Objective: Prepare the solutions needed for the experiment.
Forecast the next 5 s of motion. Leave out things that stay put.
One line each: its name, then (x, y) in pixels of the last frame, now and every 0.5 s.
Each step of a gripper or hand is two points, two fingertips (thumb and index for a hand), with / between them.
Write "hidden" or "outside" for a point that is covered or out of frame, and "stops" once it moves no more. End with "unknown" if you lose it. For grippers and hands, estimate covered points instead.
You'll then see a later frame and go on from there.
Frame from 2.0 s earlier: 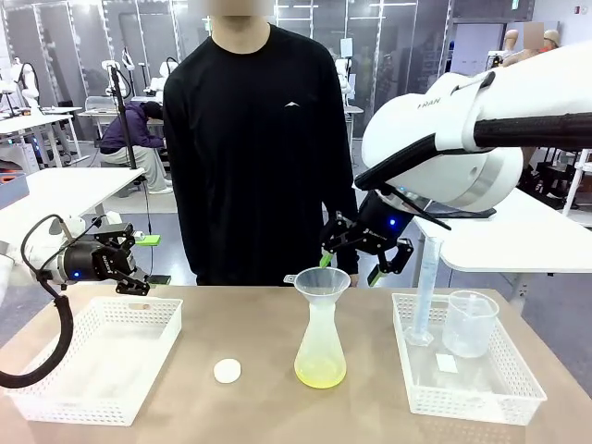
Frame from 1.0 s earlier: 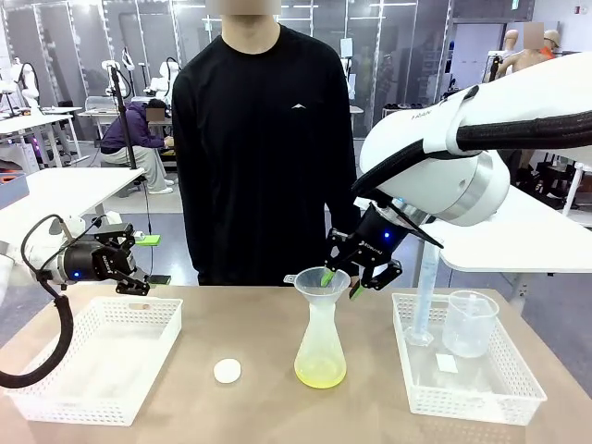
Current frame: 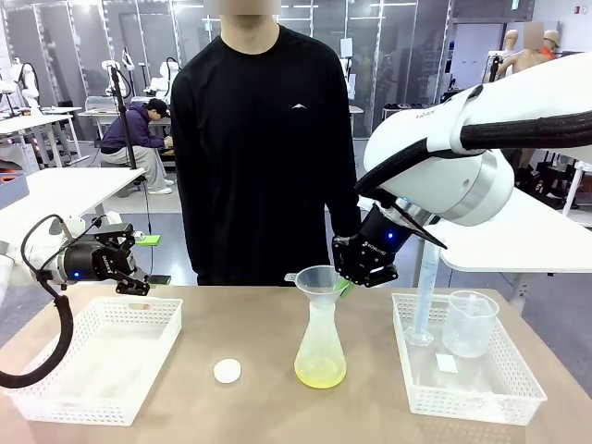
translucent plastic funnel: (321, 291) (323, 270) (326, 249) (338, 239) (398, 246) (446, 261) (450, 296) (453, 331) (454, 364) (459, 364) (459, 366)
conical flask with yellow liquid: (321, 348) (321, 348) (321, 348) (321, 348) (321, 348) (321, 348) (321, 348) (318, 345) (310, 338) (297, 314) (299, 302)
hand on the right: (343, 286)/(352, 290) (343, 286)/(352, 290) (343, 286)/(352, 290) (343, 286)/(352, 290) (343, 286)/(352, 290) (340, 287)/(353, 293) (331, 291)/(353, 303) (318, 295)/(344, 311) (300, 298)/(321, 316) (293, 267)/(296, 295) (293, 258)/(297, 285)
robot's right gripper: (339, 293)/(338, 292) (341, 272)/(340, 271) (344, 249)/(342, 248) (353, 244)/(352, 243) (424, 253)/(422, 252) (477, 252)/(475, 251) (474, 285)/(472, 284) (473, 332)/(467, 329) (485, 334)/(459, 319) (487, 336)/(457, 318) (493, 335)/(455, 313)

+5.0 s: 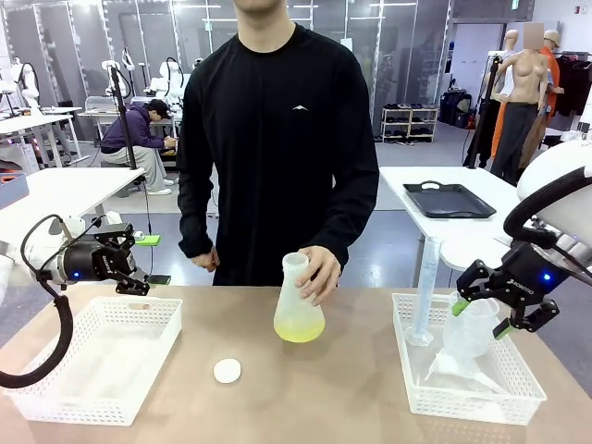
conical flask with yellow liquid: (299, 302) (302, 285) (301, 279) (285, 281) (276, 279) (276, 282) (279, 285) (282, 321) (280, 350) stops
white screw cap: (228, 371) (228, 371) (252, 316) (281, 238) (271, 241) (274, 244) (279, 247) (276, 278) (279, 307) stops
hand on the left: (217, 263)/(211, 269) (237, 344)/(231, 365) (256, 307)/(257, 325) (278, 232)/(280, 246) (275, 234)/(270, 250) (282, 232)/(277, 251) (279, 246)/(280, 263) (280, 277)/(274, 292) (279, 295)/(275, 310) (261, 263)/(260, 271) (268, 262)/(262, 269)
hand on the right: (293, 258)/(297, 285) (292, 250)/(305, 263) (291, 246)/(303, 257) (278, 247)/(281, 260) (269, 247)/(268, 258) (272, 249)/(274, 260) (277, 252)/(279, 265) (300, 268)/(310, 280) (332, 267)/(335, 274) (338, 277)/(342, 284) (342, 269)/(344, 276)
robot's right gripper: (493, 335)/(455, 313) (477, 326)/(443, 301) (426, 295)/(410, 261) (407, 295)/(401, 257) (401, 291)/(397, 255) (401, 288)/(403, 250) (406, 285)/(411, 247) stops

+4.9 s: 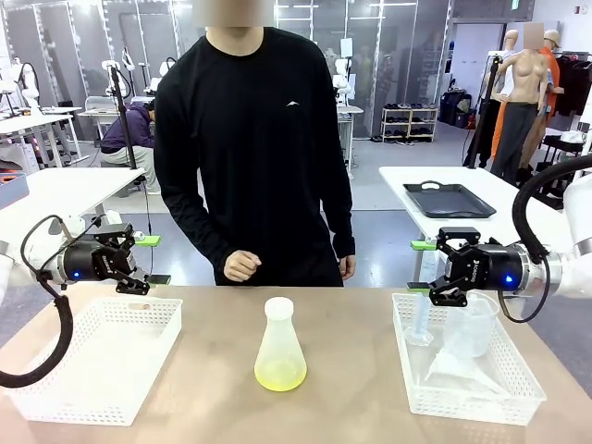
translucent plastic funnel: (459, 366) (459, 366) (459, 366) (459, 366) (459, 366) (434, 340) (437, 287) (440, 233) (445, 189) (452, 199) (452, 199)
white perforated basket: (463, 360) (463, 360) (463, 360) (463, 360) (463, 360) (438, 333) (437, 280) (436, 228) (438, 185) (447, 195) (446, 195)
clear graduated cylinder: (425, 294) (425, 294) (425, 294) (425, 294) (425, 294) (412, 275) (412, 233) (412, 191) (415, 157) (427, 169) (427, 169)
clear plastic beaker: (470, 324) (470, 324) (470, 324) (470, 324) (470, 324) (450, 305) (445, 258) (440, 210) (438, 171) (449, 186) (449, 186)
hand on the left: (260, 263)/(254, 269) (300, 261)/(294, 266) (336, 273)/(337, 280) (378, 336)/(384, 354) (448, 381)/(469, 411) (423, 357)/(426, 368) (429, 297)/(431, 307) (436, 237)/(436, 247) (444, 188)/(443, 197) (450, 196)/(449, 206) (453, 197)/(451, 206)
hand on the right: (341, 271)/(344, 278) (343, 259)/(344, 265) (363, 246)/(359, 253) (382, 248)/(375, 257) (408, 277)/(415, 288) (401, 272)/(411, 277) (402, 235)/(407, 240) (404, 197)/(404, 204) (409, 166)/(405, 174) (427, 176)/(423, 183) (433, 177)/(427, 184)
robot's left gripper: (160, 244)/(170, 279) (147, 272)/(167, 280) (148, 288)/(173, 280) (157, 278)/(183, 266) (183, 275)/(213, 242) (183, 274)/(212, 241) (218, 275)/(250, 243) (244, 280)/(278, 252) (250, 283)/(282, 259) (252, 297)/(285, 277) (254, 304)/(287, 285)

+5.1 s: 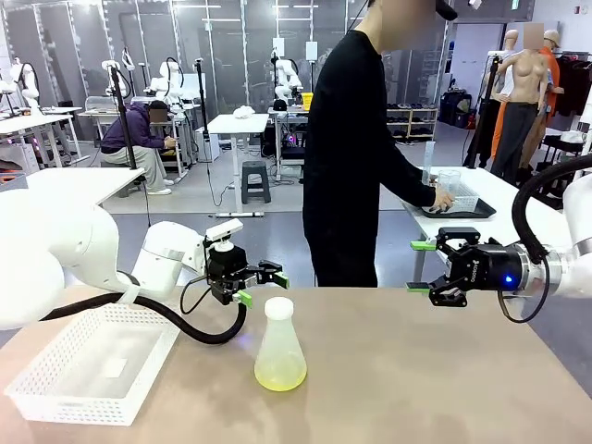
conical flask with yellow liquid: (280, 350) (280, 350) (280, 350) (280, 350) (281, 350) (283, 353) (284, 351) (284, 350) (284, 349) (282, 350) (266, 331)
white screw cap: (279, 308) (279, 308) (279, 308) (279, 308) (281, 310) (288, 316) (286, 313) (283, 311) (280, 308) (273, 306) (257, 286)
white perforated basket: (100, 362) (99, 359) (98, 346) (101, 320) (99, 329) (105, 333) (110, 335) (114, 338) stops
hand on the left: (453, 197)/(451, 205) (457, 197)/(453, 206) (463, 198)/(458, 208) (466, 197)/(461, 207) stops
robot's left gripper: (254, 304)/(288, 285) (255, 304)/(288, 285) (254, 314)/(287, 296) (260, 333)/(296, 314) (271, 350)/(308, 327) (270, 363)/(308, 336) (284, 350)/(313, 323) (295, 345)/(310, 332) (300, 339)/(300, 339) (294, 342)/(297, 340) (281, 322)/(291, 315)

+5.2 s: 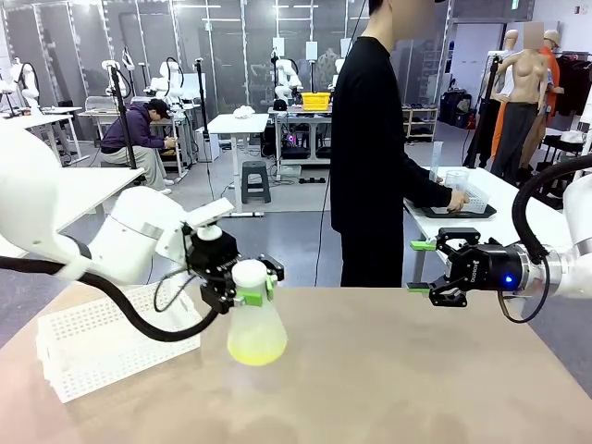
conical flask with yellow liquid: (255, 318) (186, 288) (115, 278) (103, 286) (97, 293) (95, 303) (96, 314) (97, 323) (98, 328) stops
white screw cap: (249, 273) (174, 245) (96, 238) (84, 248) (81, 256) (81, 267) (83, 278) (84, 286) (86, 291) stops
robot's left gripper: (268, 307)/(277, 300) (201, 264)/(210, 256) (128, 263)/(136, 255) (104, 276)/(111, 268) (107, 273)/(112, 265) (112, 286)/(117, 279) (108, 297)/(113, 291) (108, 306)/(116, 295) (94, 315)/(113, 291) (69, 310)/(91, 281) (45, 305)/(69, 274)

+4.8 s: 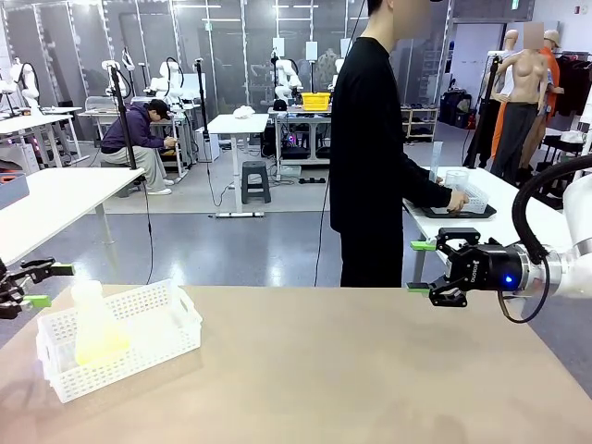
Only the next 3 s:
robot's left gripper: (51, 302)/(73, 272) (45, 307)/(69, 276) (45, 305)/(69, 274) (19, 307)/(47, 279) outside outside/(26, 307) outside/(25, 301)

